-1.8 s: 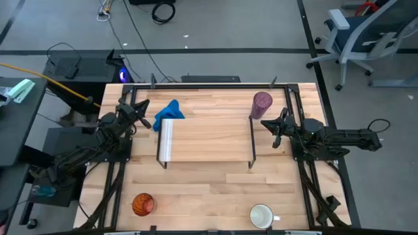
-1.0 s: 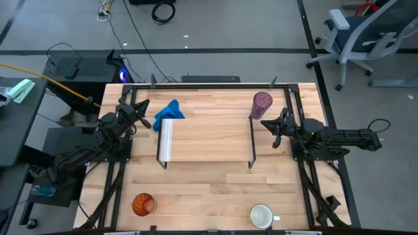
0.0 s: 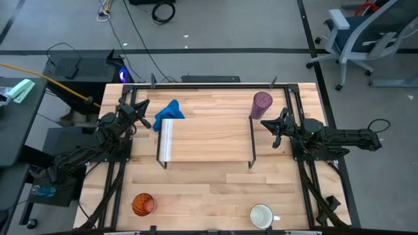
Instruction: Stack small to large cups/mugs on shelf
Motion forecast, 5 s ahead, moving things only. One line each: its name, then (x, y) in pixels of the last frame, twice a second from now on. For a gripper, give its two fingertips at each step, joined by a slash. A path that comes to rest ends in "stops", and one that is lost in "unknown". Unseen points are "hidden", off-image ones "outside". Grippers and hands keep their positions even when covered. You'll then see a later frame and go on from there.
robot's right gripper: (260, 121)/(260, 121) (260, 121)/(260, 121) (260, 121)/(260, 121) (261, 121)/(261, 120) (264, 116)/(264, 115) (271, 110)/(271, 109) (289, 86)/(289, 86) (299, 57)/(300, 56) (284, 71)/(284, 71) (278, 91)/(278, 91) (275, 95)/(275, 95)

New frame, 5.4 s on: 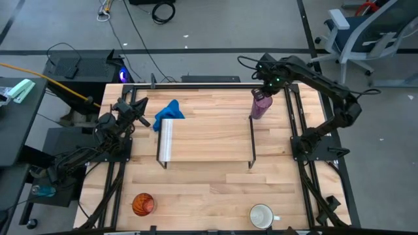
purple tumbler cup: (261, 105) (261, 105) (261, 105) (261, 105) (260, 100) (255, 92) (248, 84) (235, 113) (236, 126) stops
robot's right gripper: (264, 95)/(265, 95) (266, 94)/(270, 91) (267, 97)/(272, 94) (267, 98)/(271, 96) (268, 96)/(268, 96) (266, 78)/(266, 78) (260, 77)/(260, 77) (247, 106)/(247, 106) (246, 116)/(246, 116) (247, 118)/(247, 117) (247, 120)/(247, 120)

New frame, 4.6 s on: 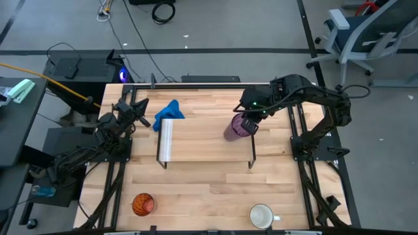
robot's right gripper: (247, 118)/(247, 117) (247, 120)/(247, 120) (248, 120)/(249, 119) (247, 121)/(249, 119) (247, 122)/(250, 117) (247, 118)/(250, 113) (265, 97)/(268, 92) (288, 108)/(291, 106) (288, 141)/(291, 139) (284, 183)/(287, 181) (274, 201)/(277, 197)

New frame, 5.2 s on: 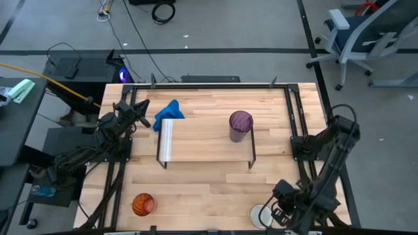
yellow and white mug: (263, 216) (263, 216) (260, 216) (251, 214) (239, 212) (231, 211) (229, 211) stops
robot's right gripper: (281, 205)/(284, 201) (286, 214)/(289, 211) (283, 220)/(286, 217) (272, 219)/(274, 215) (259, 217)/(260, 214) (249, 217)/(250, 214) (248, 205)/(249, 202) (245, 214)/(246, 211) (240, 219)/(240, 217) (242, 212)/(242, 210) (234, 199)/(234, 195)

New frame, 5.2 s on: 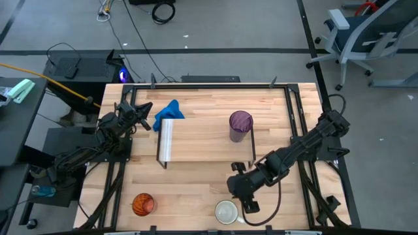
yellow and white mug: (227, 212) (227, 212) (227, 212) (227, 212) (227, 213) (227, 213) (227, 213) (227, 213) (228, 211) (220, 204) (204, 176)
robot's right gripper: (233, 199)/(231, 193) (229, 202)/(226, 195) (227, 204)/(224, 197) (226, 208)/(223, 201) (223, 205)/(219, 199) (222, 207)/(219, 201) (223, 206)/(221, 201) (223, 205)/(221, 201) (222, 203)/(222, 203) (214, 197)/(213, 196) (201, 164)/(201, 163)

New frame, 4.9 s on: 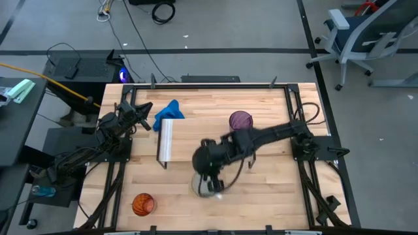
yellow and white mug: (204, 184) (201, 145) (204, 121) (209, 119) (209, 124) (211, 127) (209, 130) stops
robot's right gripper: (201, 173)/(200, 173) (202, 130)/(202, 130) (213, 107)/(213, 106) (217, 107)/(217, 107) (214, 112)/(215, 112) (217, 116)/(218, 115) (214, 120)/(215, 120) (215, 119)/(215, 119) (216, 120)/(217, 119) (216, 121)/(217, 120) (213, 122)/(215, 121)

